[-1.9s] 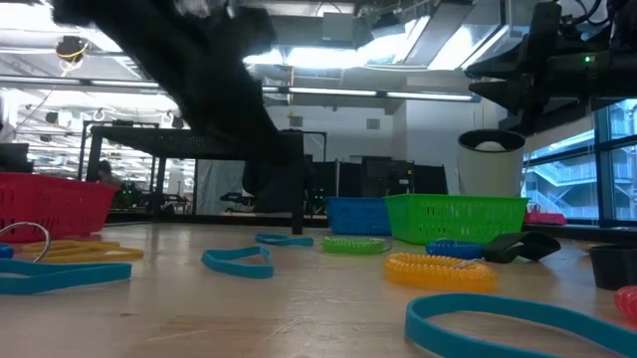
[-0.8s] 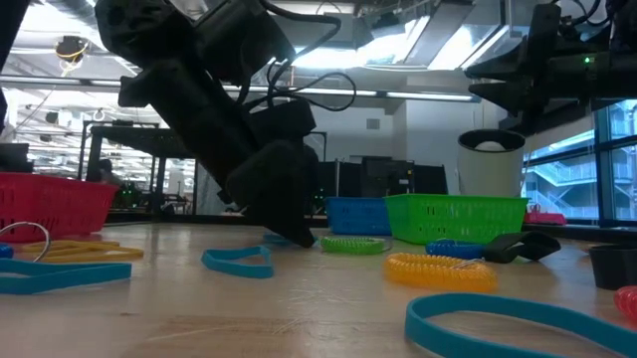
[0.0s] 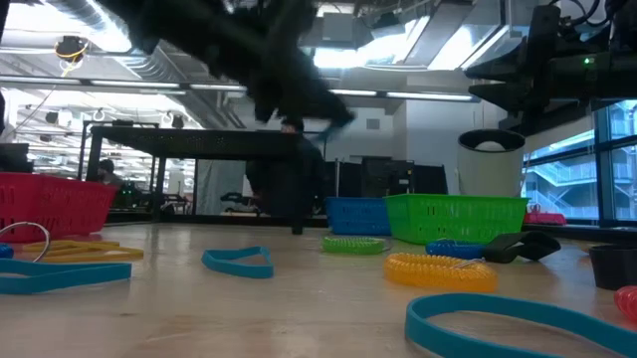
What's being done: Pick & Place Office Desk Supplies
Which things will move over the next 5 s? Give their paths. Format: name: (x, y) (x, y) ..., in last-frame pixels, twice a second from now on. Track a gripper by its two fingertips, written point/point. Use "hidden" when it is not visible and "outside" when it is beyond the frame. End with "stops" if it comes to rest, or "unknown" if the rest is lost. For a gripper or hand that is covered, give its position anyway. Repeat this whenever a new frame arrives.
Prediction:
teal rubber band: (329, 133) (350, 9) (344, 3) (328, 24) (313, 46) (210, 47) (76, 119) (15, 171) hidden hidden hidden
robot's left gripper: (351, 120)/(351, 120) outside outside outside (336, 20)/(336, 19) (231, 21)/(231, 20) (110, 118)/(110, 118) (43, 171)/(43, 171) (57, 184)/(57, 184) (50, 191)/(53, 191) (44, 184)/(53, 182)

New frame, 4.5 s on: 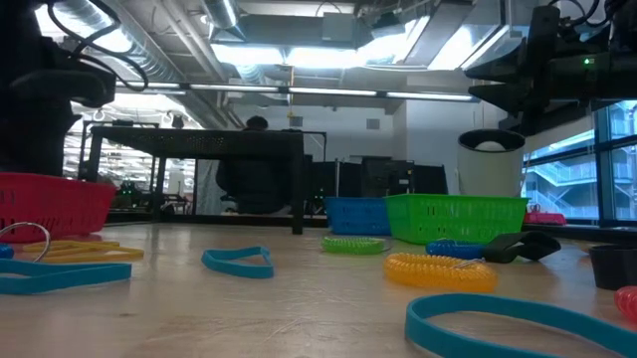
teal rubber band: (238, 262) (238, 262) (238, 262) (238, 262) (238, 262) (238, 262) (238, 262) (246, 257) (315, 131) (368, 34) (366, 31)
robot's left gripper: (50, 191)/(53, 191) (44, 184)/(53, 182) (235, 17)/outside (296, 52)/(301, 17) (288, 139)/(291, 117) (262, 216)/(259, 210) (258, 264)/(251, 275) (258, 267)/(257, 268) (341, 115)/(341, 115) outside outside

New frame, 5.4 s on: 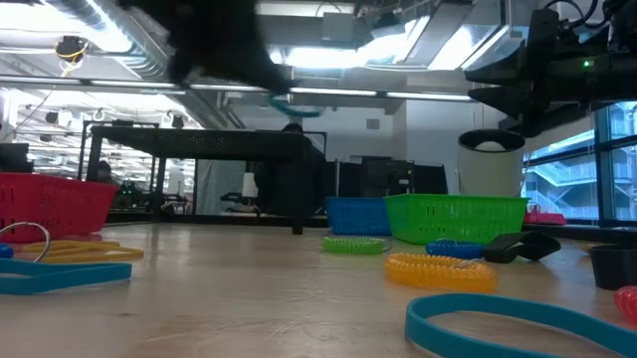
teal rubber band: (296, 101) (111, 109) (26, 171) (10, 180) hidden hidden hidden hidden hidden hidden hidden
yellow rubber band: (83, 251) (83, 251) (83, 251) (83, 251) (83, 251) (83, 251) (83, 251) (83, 251) (83, 251) (83, 251) (224, 161)
robot's left gripper: (286, 90)/(287, 90) (127, 111)/(127, 111) (33, 151)/(33, 151) (6, 160)/(9, 162) (21, 145)/(30, 149) (95, 101)/(102, 87) (161, 198)/(158, 192) (121, 234)/(121, 237) (83, 250)/(85, 254) (81, 266)/(82, 269) (195, 215)/(195, 215)

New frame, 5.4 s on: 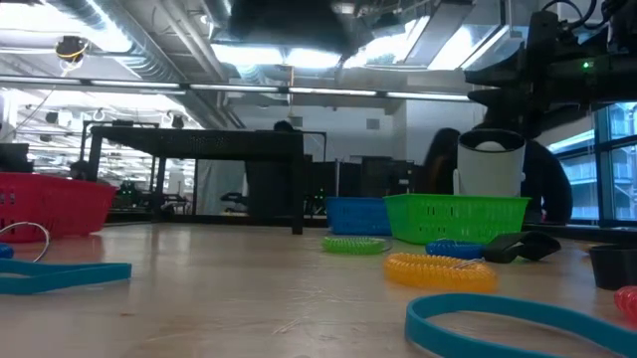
yellow rubber band: (336, 89) (380, 44) (356, 8) (259, 49) (163, 90) (66, 131) hidden hidden hidden hidden hidden
robot's left gripper: (351, 57)/(351, 57) outside (336, 1)/(336, 1) (150, 76)/(150, 76) (87, 112)/(87, 113) (79, 83)/(79, 83) (42, 78)/(42, 78) (29, 102)/(30, 103) outside/(1, 116) outside outside

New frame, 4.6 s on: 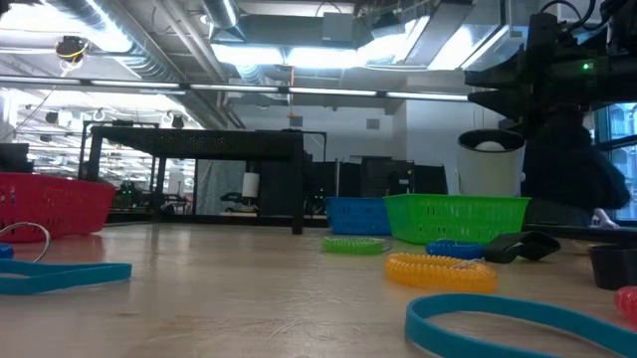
yellow rubber band: hidden hidden hidden (34, 149) (160, 79) (286, 14) (285, 28) (245, 9) (112, 82) (45, 135) (8, 169)
blue coil keychain with metal ring: (6, 249) (6, 249) (6, 249) (27, 250) (42, 252) stops
robot's left gripper: outside outside outside outside outside outside outside outside (115, 42)/(115, 42) (7, 132)/(7, 132) outside

